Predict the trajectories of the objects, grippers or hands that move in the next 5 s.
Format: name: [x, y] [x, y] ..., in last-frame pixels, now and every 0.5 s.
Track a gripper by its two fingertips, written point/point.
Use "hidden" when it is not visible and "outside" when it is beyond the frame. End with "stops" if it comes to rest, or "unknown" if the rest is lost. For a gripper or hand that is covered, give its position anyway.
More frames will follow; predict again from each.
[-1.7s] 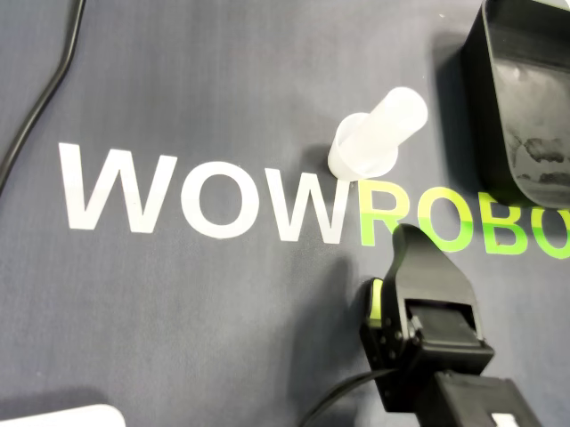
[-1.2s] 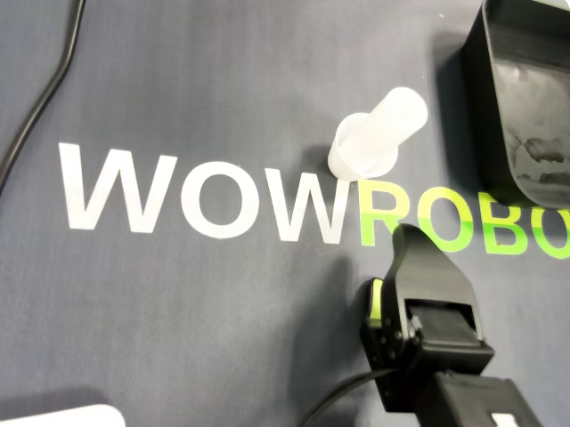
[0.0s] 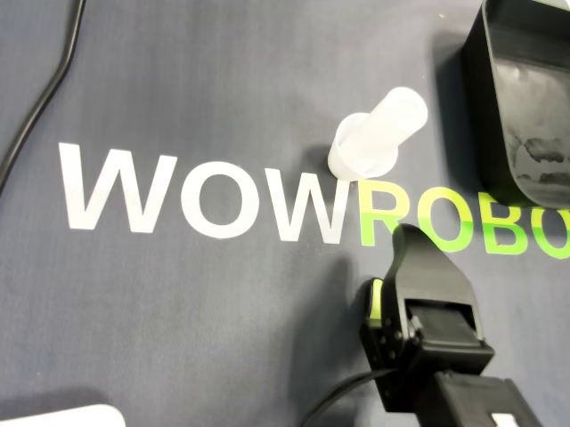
gripper: [382, 251]/[373, 280] [382, 251]/[374, 280] [382, 251]/[374, 280] [382, 251]/[373, 280] [382, 251]/[374, 280] [379, 250]/[371, 280] [399, 200]/[391, 231] [440, 135]/[431, 171] [408, 65]/[442, 82] [377, 61]/[418, 67] [354, 92]/[391, 96]

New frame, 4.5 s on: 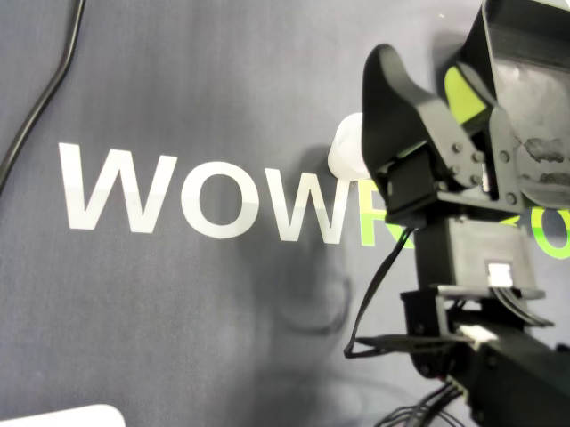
white plastic tube: [383, 127] [383, 127] [385, 128] [391, 131] [412, 106] hidden hidden hidden hidden hidden hidden
gripper: [378, 60]/[419, 66] [355, 91]/[392, 96] [355, 99]/[383, 102] [364, 106]/[374, 107] [376, 80]/[382, 82] outside outside outside outside outside outside

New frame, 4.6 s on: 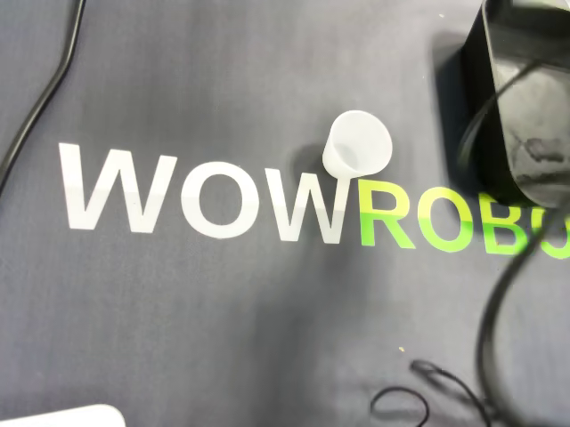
white plastic tube: hidden hidden hidden [402, 81] [383, 109] [375, 120] stops
gripper: outside outside [381, 44]/[389, 44] [363, 63]/[370, 63] [352, 48]/[384, 50] [444, 66]/[439, 103] [377, 230]/[370, 261] [383, 241]/[372, 270] stops

